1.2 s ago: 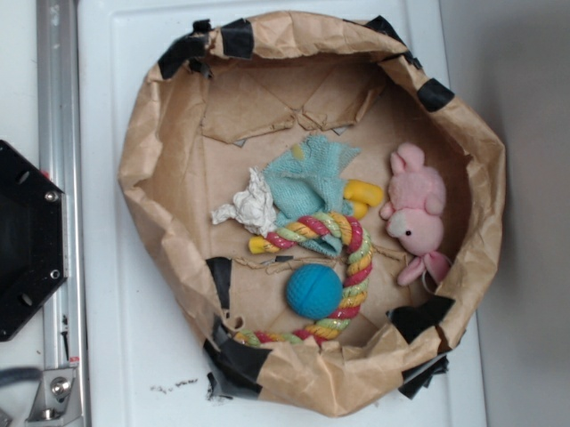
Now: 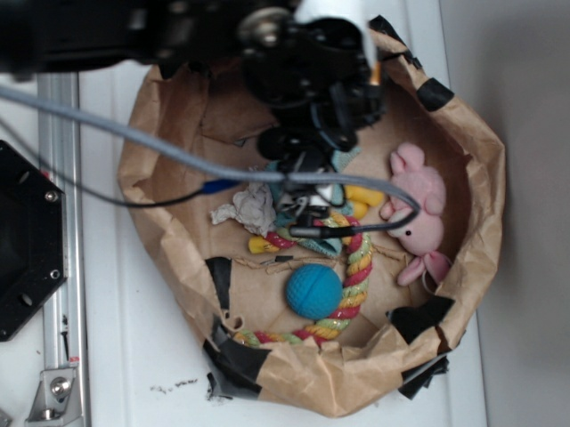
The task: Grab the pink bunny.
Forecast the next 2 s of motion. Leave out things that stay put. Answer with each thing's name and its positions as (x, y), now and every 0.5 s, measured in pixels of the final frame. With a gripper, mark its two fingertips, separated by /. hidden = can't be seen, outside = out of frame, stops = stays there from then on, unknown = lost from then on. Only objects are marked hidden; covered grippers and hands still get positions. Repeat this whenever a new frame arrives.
pink plush bunny: (416, 210) (416, 210) (416, 210) (419, 199) (403, 174)
teal cloth: (309, 186) (309, 186) (309, 186) (308, 185) (295, 189)
yellow rubber toy: (362, 197) hidden hidden hidden (315, 194)
robot's right gripper: (326, 110)/(318, 200) (404, 178)/(370, 257) (431, 204)/(391, 281) (446, 202)/(405, 268) (410, 188)/(388, 242)

